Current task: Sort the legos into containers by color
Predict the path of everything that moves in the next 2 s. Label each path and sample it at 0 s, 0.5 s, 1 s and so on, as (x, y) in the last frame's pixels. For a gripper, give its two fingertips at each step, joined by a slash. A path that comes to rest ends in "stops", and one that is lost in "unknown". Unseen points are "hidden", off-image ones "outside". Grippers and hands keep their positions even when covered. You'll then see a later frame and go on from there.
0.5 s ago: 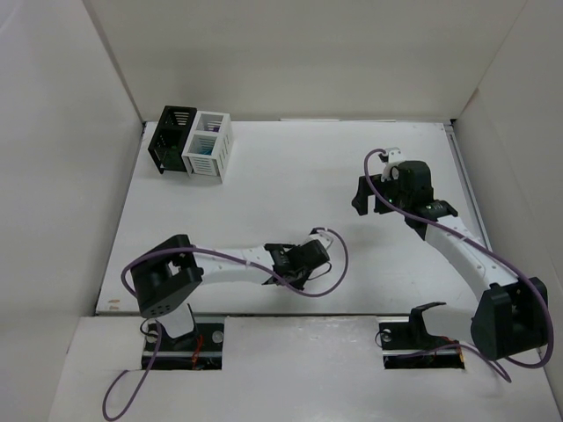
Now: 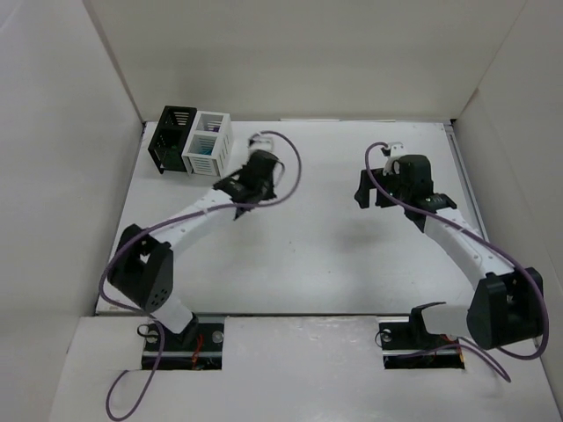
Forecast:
robot's left gripper: (263, 187)/(268, 187) (160, 113)/(164, 111) (161, 129)/(168, 127) (152, 129)/(173, 120) (157, 140)/(188, 127)
robot's right gripper: (356, 195)/(383, 191) (355, 179)/(382, 177) (351, 175)/(378, 174) (351, 171)/(377, 171) (355, 165)/(382, 162)

